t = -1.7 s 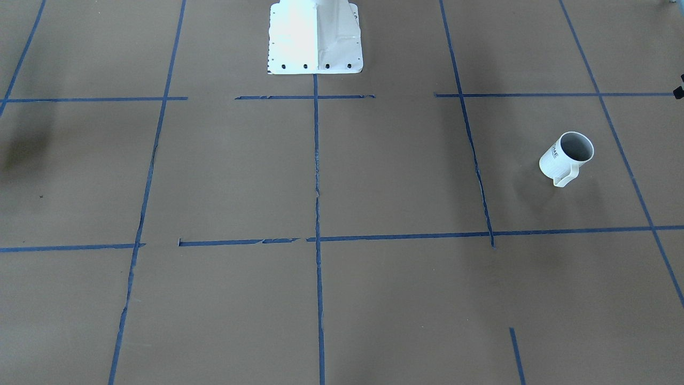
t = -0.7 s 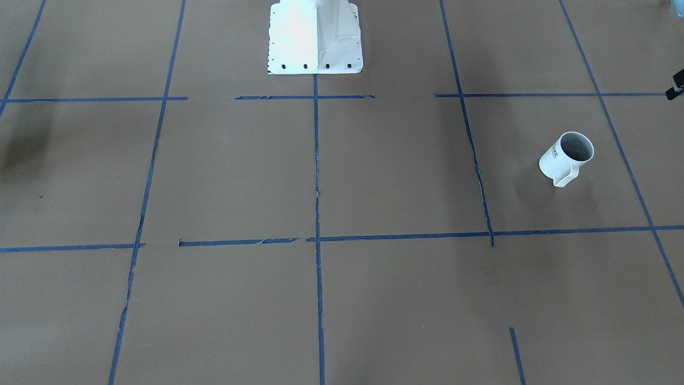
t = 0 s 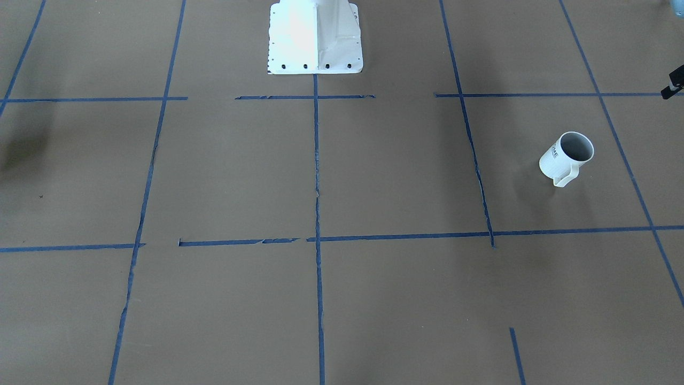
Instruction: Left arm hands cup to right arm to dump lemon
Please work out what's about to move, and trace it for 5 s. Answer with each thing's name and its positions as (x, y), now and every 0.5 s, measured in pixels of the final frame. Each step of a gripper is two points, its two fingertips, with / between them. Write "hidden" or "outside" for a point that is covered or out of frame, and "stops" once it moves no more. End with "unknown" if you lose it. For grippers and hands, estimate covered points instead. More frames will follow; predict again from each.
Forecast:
white mug: (566, 158) (566, 158) (566, 158) (566, 158) (560, 159) (510, 163) (460, 167) (372, 161) (330, 167) (310, 168) (293, 164)
yellow-green lemon: hidden hidden hidden hidden hidden hidden hidden (354, 160) (329, 167) (309, 167) (292, 164)
robot's left gripper: outside/(663, 97) (668, 116)/(634, 111) (631, 143)/(598, 140) (605, 158)/(574, 154) (587, 161)/(577, 160) (556, 160)/(555, 160) (458, 160)/(456, 160) (391, 151)/(389, 151) (349, 162)/(348, 163) (323, 167)/(321, 167) (303, 160)/(301, 160)
robot's right gripper: outside outside outside outside outside outside (61, 155)/(18, 177) (160, 170)/(113, 192) (232, 159)/(190, 181) (260, 140)/(220, 163) (274, 128)/(236, 151)

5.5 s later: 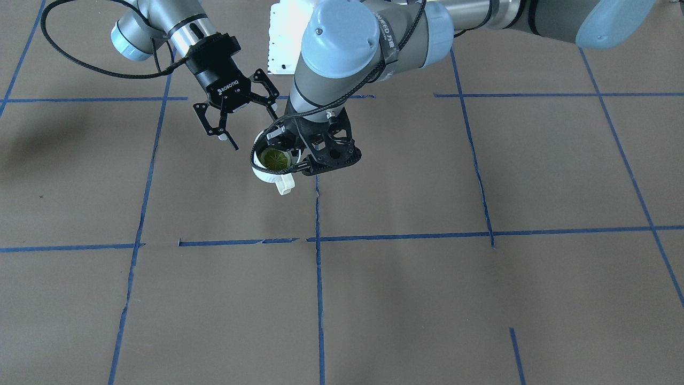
white mug: (276, 160) (267, 142) (257, 134) (245, 134) (233, 133) (170, 146) (118, 158) hidden hidden hidden hidden
yellow-green lemon: (275, 160) (266, 143) (256, 137) (245, 136) (233, 136) (175, 149) (126, 161) hidden hidden hidden hidden
robot's left gripper: (292, 148)/(290, 148) (286, 134)/(284, 135) (280, 124)/(278, 125) (277, 120)/(274, 120) (288, 119)/(258, 121) (304, 121)/(256, 125) (313, 124)/(266, 129) stops
robot's right gripper: (279, 125)/(240, 148) (278, 126)/(240, 149) (279, 126)/(241, 149) (278, 128)/(242, 148) (269, 132)/(233, 151) (208, 147)/(168, 162) (97, 168)/(51, 182) outside outside outside outside

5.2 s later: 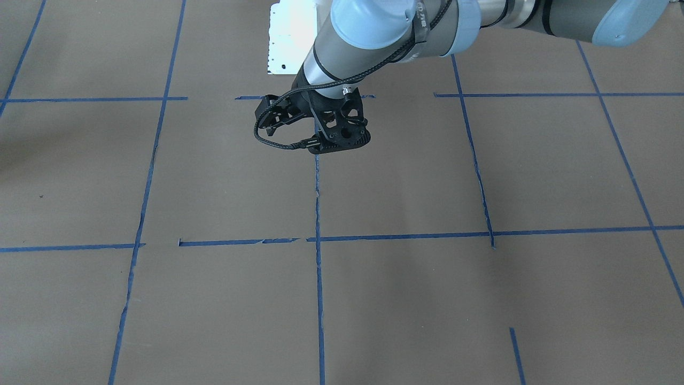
white mug: hidden hidden hidden hidden hidden hidden hidden hidden hidden (50, 215) (103, 199)
robot's left gripper: (316, 126)/(270, 131) (317, 127)/(271, 131) (317, 127)/(271, 131) (318, 128)/(271, 133) (318, 128)/(271, 133) (317, 127)/(271, 132) (318, 127)/(271, 131) (321, 128)/(274, 132) (327, 132)/(280, 137) (328, 134)/(280, 140) (327, 138)/(279, 145)
robot's right gripper: outside outside outside outside outside outside outside outside outside/(11, 217) (57, 210)/(66, 221) (133, 198)/(112, 215)

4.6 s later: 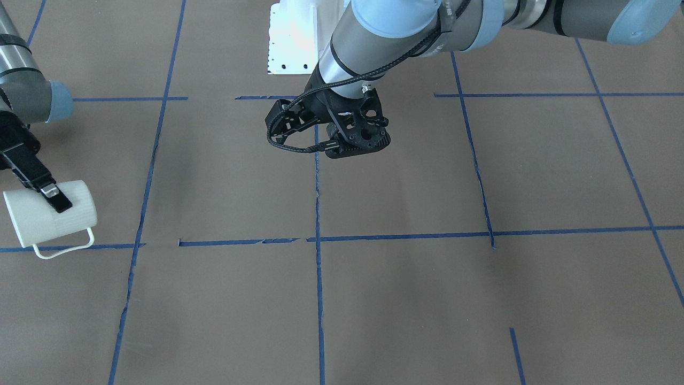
white mug: (50, 215) (109, 198) (168, 180) (226, 154) (275, 130) (278, 130) (280, 130) (282, 129) (288, 128) (306, 126) (345, 130)
robot's left gripper: (328, 134)/(280, 140) (326, 139)/(278, 146) (323, 142)/(274, 150) (320, 137)/(271, 146) (322, 125)/(274, 135) (318, 116)/(275, 124) (315, 117)/(278, 124) (303, 122)/(296, 124) (304, 117)/(302, 117) (324, 114)/(322, 114) (403, 122)/(401, 122)
robot's right gripper: (67, 210)/(71, 222) (140, 196)/(116, 213) (220, 169)/(183, 188) (282, 141)/(244, 157) (297, 133)/(259, 146) (300, 131)/(261, 145) (300, 131)/(262, 144) (300, 130)/(261, 144) (300, 133)/(259, 146) (303, 132)/(264, 145) (284, 151)/(245, 168)

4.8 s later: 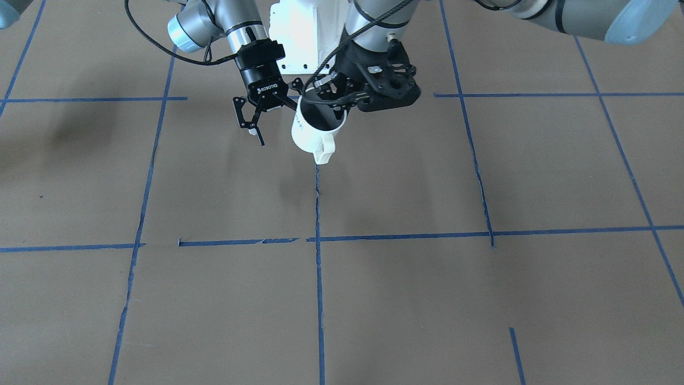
white mug: (318, 125) (397, 141) (476, 157) (555, 173) (563, 171) stops
robot's left gripper: (375, 116)/(373, 116) (459, 143)/(457, 143) (543, 164)/(541, 164) (582, 170)/(580, 170) (591, 168)/(589, 168) (624, 160)/(596, 159) (665, 149)/(632, 144) outside/(653, 135) outside/(671, 125) outside outside
robot's right gripper: (296, 140)/(257, 155) (234, 179)/(191, 198) (127, 191)/(79, 214) (100, 184)/(51, 207) (97, 183)/(49, 206) (53, 182)/(5, 201) outside outside outside outside outside

